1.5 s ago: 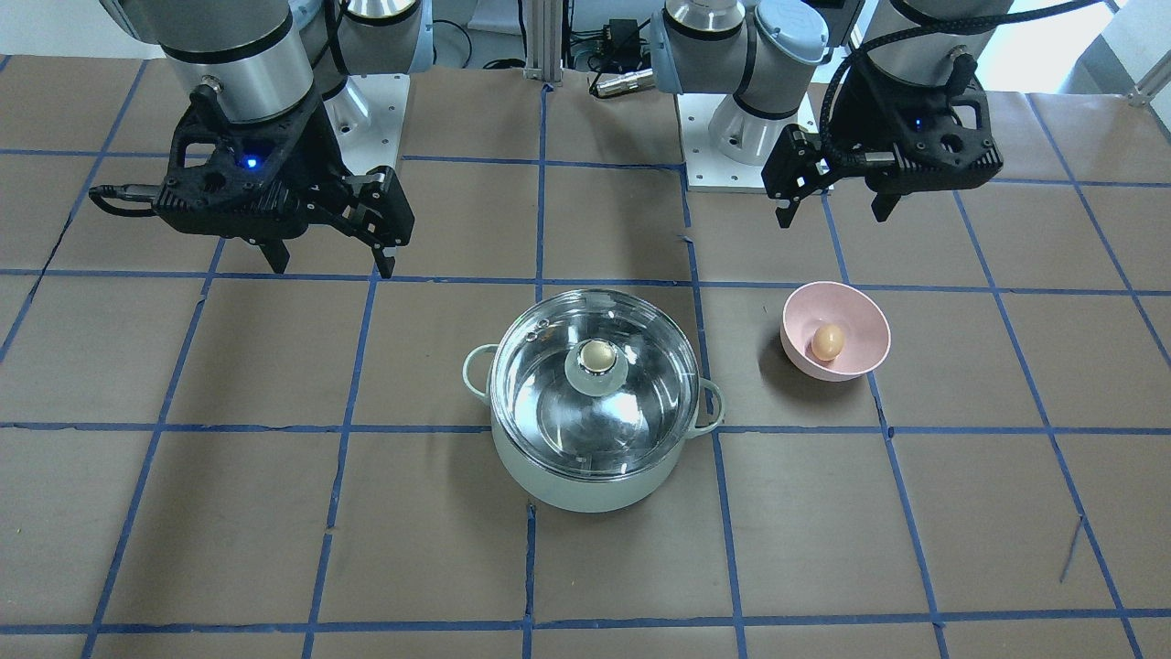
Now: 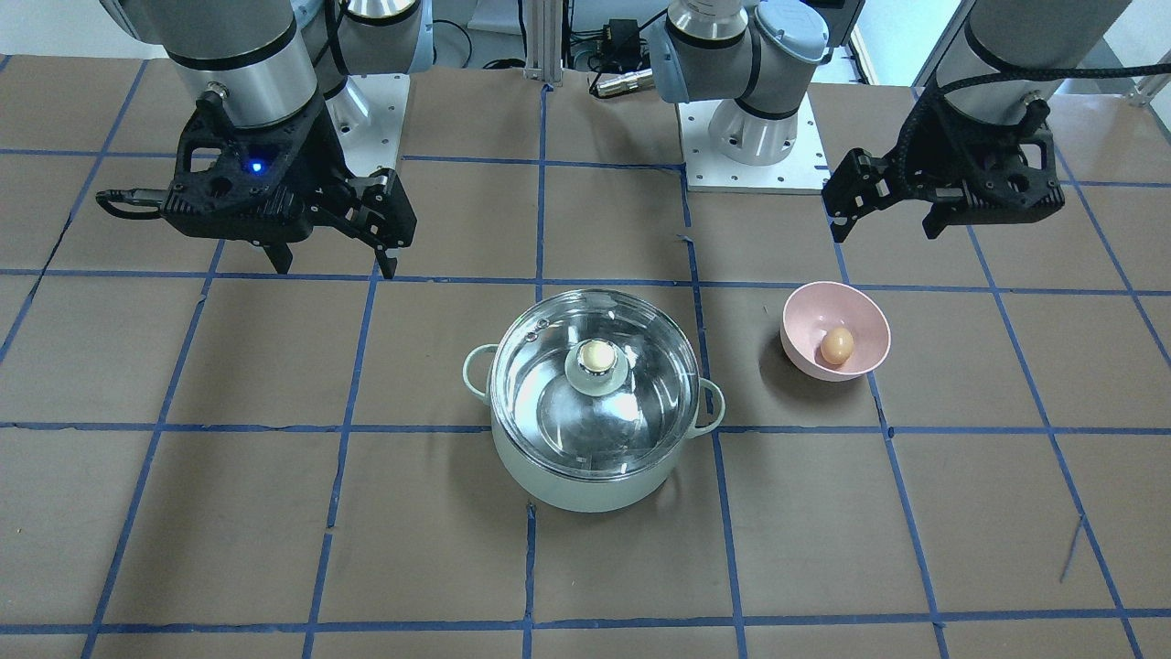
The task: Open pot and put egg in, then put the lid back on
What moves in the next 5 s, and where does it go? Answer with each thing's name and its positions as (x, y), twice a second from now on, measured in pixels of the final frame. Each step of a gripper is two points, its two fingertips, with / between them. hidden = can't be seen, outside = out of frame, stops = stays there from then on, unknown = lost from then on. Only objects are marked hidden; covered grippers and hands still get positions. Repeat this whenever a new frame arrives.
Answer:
robot's left gripper: (924, 232)/(840, 235) (936, 241)/(857, 242) (945, 248)/(873, 249) (923, 281)/(857, 284) (901, 301)/(837, 303) (890, 307)/(828, 307) (873, 316)/(813, 314) (862, 317)/(802, 312) (860, 319)/(801, 313) (859, 325)/(803, 319) (857, 332)/(802, 325)
robot's right gripper: (389, 273)/(292, 267) (441, 283)/(348, 283) (510, 330)/(416, 331) (575, 376)/(482, 372) (593, 418)/(505, 411) (633, 420)/(553, 416) (637, 393)/(561, 387) (643, 374)/(569, 367) (627, 367)/(563, 362) (611, 367)/(554, 363) (615, 368)/(560, 364)

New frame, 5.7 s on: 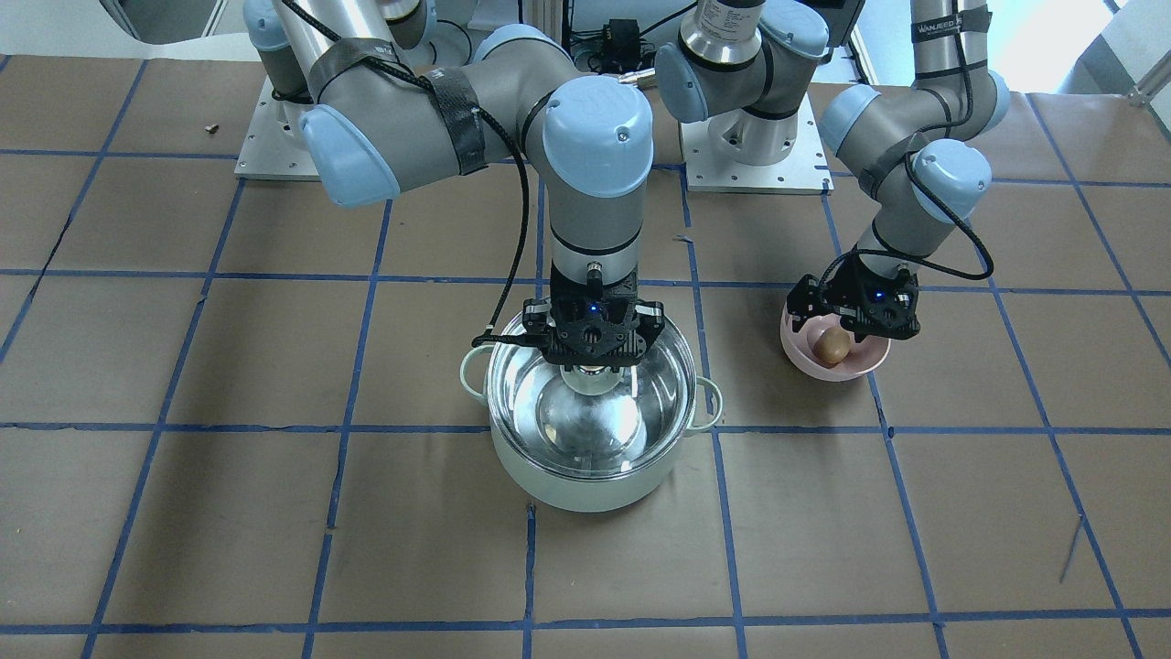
glass pot lid: (591, 381) (542, 365) (471, 360) (395, 358) (320, 355) stops
brown egg: (834, 346) (834, 346) (833, 346) (831, 346) (829, 346) (835, 350) (843, 354) (801, 358) (728, 364) (661, 381) (656, 387)
robot's left gripper: (852, 339)/(795, 329) (849, 341)/(793, 331) (849, 343)/(793, 333) (849, 348)/(799, 339) (837, 350)/(809, 345) (839, 351)/(810, 346) (857, 358)/(826, 352) (841, 361)/(806, 357) (748, 363)/(710, 362) (679, 376)/(641, 376) (682, 382)/(646, 384)
robot's right gripper: (612, 368)/(570, 367) (587, 341)/(540, 340) (397, 343)/(346, 347) (330, 336)/(280, 342) (330, 334)/(280, 340) (332, 334)/(282, 340) (334, 332)/(284, 339) stops

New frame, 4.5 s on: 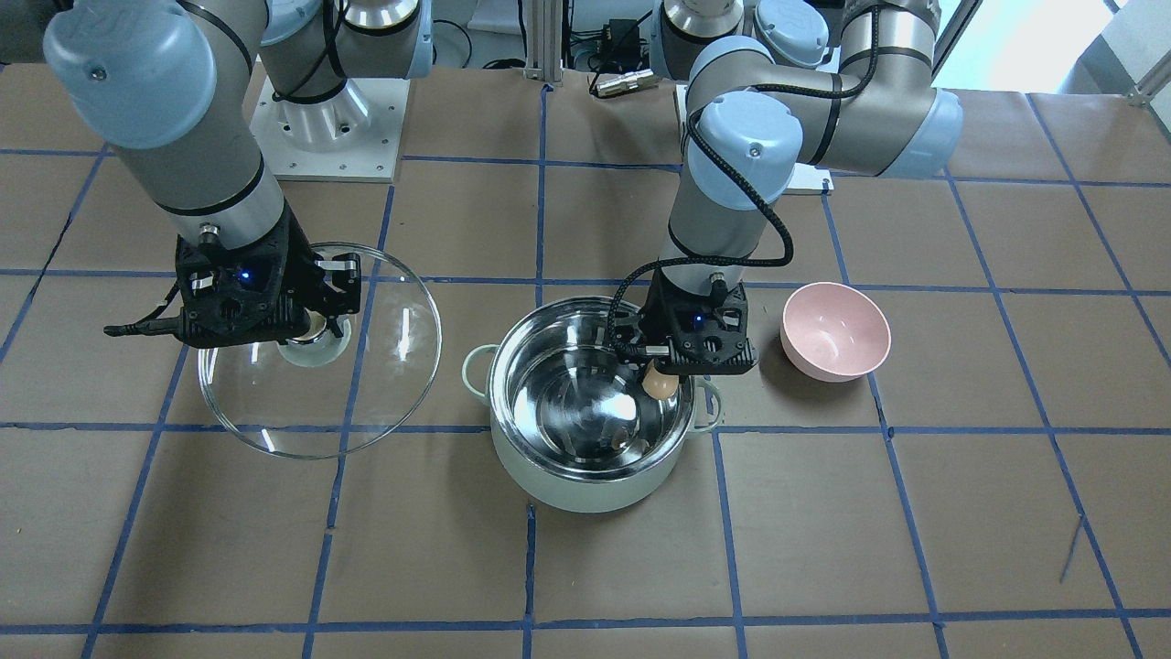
glass pot lid: (320, 350) (322, 348) (324, 346) (325, 344) (327, 343) (328, 342) (333, 344) (342, 347) (351, 351) (363, 357) (375, 363)
robot's left gripper: (678, 376)/(641, 376) (682, 382)/(646, 384) (668, 387)/(633, 390) (675, 385)/(621, 388) (701, 371)/(623, 372) (797, 314)/(716, 318) (870, 240)/(784, 243) (874, 215)/(786, 216) (871, 214)/(784, 215) (890, 212)/(798, 204) (912, 222)/(817, 215)
robot's right gripper: (337, 331)/(287, 337) (339, 328)/(290, 334) (340, 326)/(291, 333) (342, 325)/(293, 332) (343, 324)/(295, 330) (344, 324)/(296, 330) (347, 323)/(299, 329) (354, 325)/(306, 331) (366, 330)/(318, 335) (371, 335)/(324, 339) (385, 341)/(336, 344)

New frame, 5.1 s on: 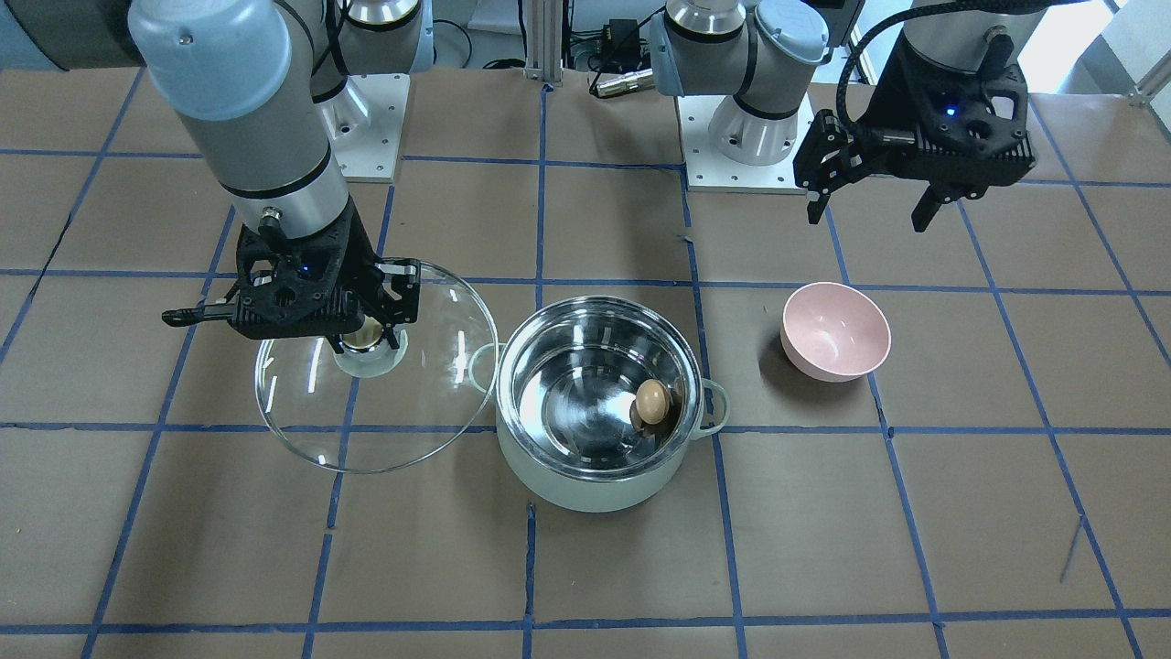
glass pot lid: (377, 364) (484, 367) (567, 371) (580, 375) (593, 378) stops
robot's right gripper: (392, 342)/(344, 345) (465, 331)/(416, 334) (604, 345)/(559, 345) (622, 352)/(579, 351) (628, 361)/(585, 361) (627, 359)/(585, 359) (625, 358)/(583, 358) (632, 355)/(574, 356) (634, 353)/(568, 354) (627, 342)/(563, 342) (630, 343)/(566, 343)

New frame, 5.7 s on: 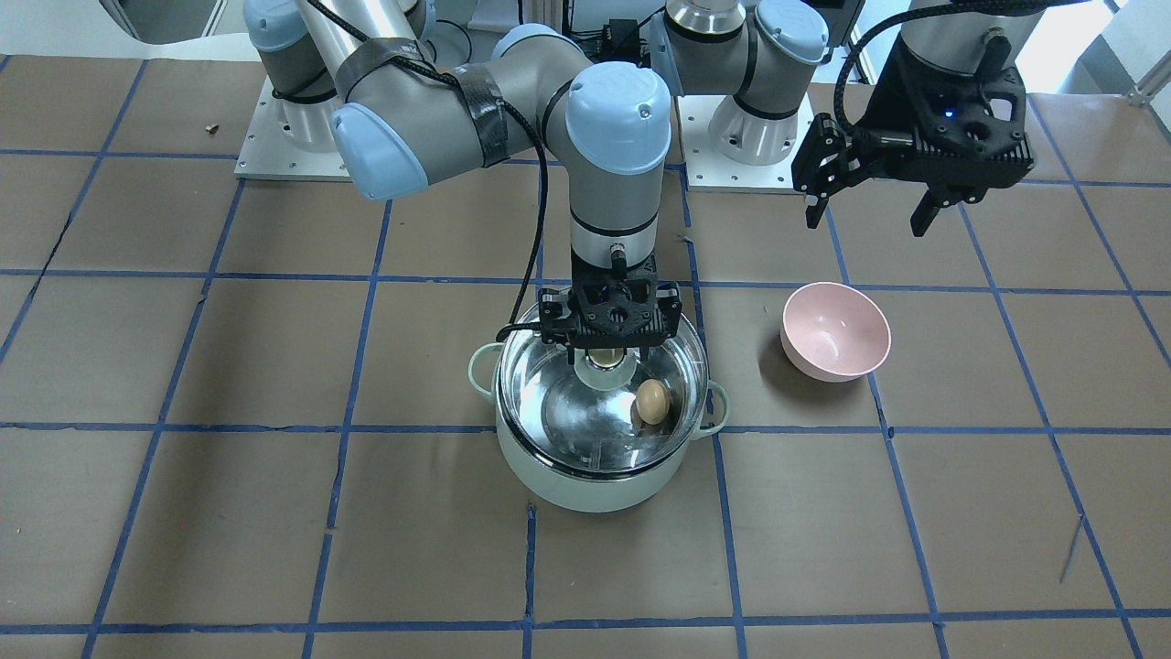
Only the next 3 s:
robot's left gripper: (910, 229)/(815, 222) (910, 229)/(815, 222) (910, 229)/(814, 222) (907, 228)/(812, 221) (905, 228)/(810, 223) (909, 216)/(817, 217) (904, 199)/(816, 206)
robot's right gripper: (639, 357)/(573, 359) (634, 367)/(560, 367) (524, 358)/(444, 352) (398, 308)/(311, 302) (378, 292)/(277, 296) stops

